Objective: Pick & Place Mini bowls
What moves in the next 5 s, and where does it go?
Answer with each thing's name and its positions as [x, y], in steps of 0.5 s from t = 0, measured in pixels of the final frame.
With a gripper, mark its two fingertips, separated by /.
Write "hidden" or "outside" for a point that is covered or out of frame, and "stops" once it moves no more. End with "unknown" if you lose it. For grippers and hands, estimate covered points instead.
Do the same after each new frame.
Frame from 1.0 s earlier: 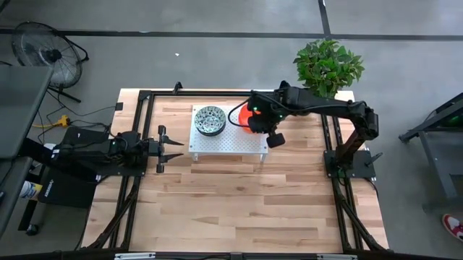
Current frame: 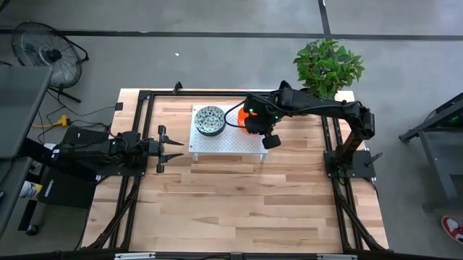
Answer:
robot's right gripper: [256, 131]/[256, 131] [255, 133]/[254, 129] [254, 134]/[252, 127] [254, 133]/[252, 126] [258, 133]/[257, 126] [273, 148]/[273, 148] [277, 165]/[277, 165] [274, 159]/[274, 159] [278, 160]/[278, 160] [285, 159]/[285, 159] [286, 157]/[286, 157]

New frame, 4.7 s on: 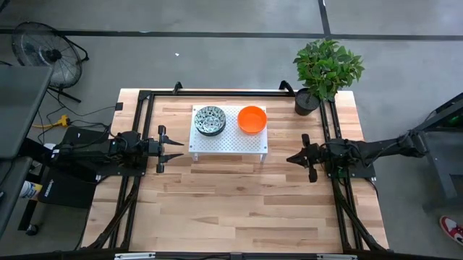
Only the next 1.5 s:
robot's right gripper: [286, 160]/[286, 160] [286, 150]/[286, 150] [287, 144]/[287, 144] [287, 144]/[287, 144]

